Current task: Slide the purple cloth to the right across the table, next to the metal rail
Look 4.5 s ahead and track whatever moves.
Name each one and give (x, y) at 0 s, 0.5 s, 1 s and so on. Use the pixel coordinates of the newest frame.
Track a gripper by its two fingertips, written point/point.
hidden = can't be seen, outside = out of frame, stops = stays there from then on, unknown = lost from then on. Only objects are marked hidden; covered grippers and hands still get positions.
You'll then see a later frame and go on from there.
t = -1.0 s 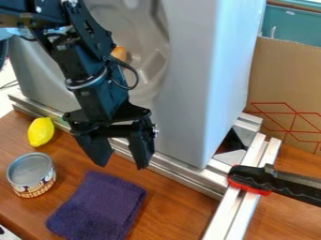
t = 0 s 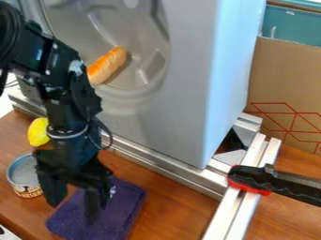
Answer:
purple cloth: (97, 208) (97, 208) (97, 208) (100, 208) (115, 206) (165, 209) (175, 211) stops
black robot gripper: (54, 206)/(90, 224) (51, 204)/(83, 222) (51, 202)/(81, 218) (63, 205)/(91, 220) (80, 201)/(107, 216) (129, 202)/(157, 220) (136, 196)/(168, 217) (117, 180)/(151, 207) (89, 185)/(122, 214) outside

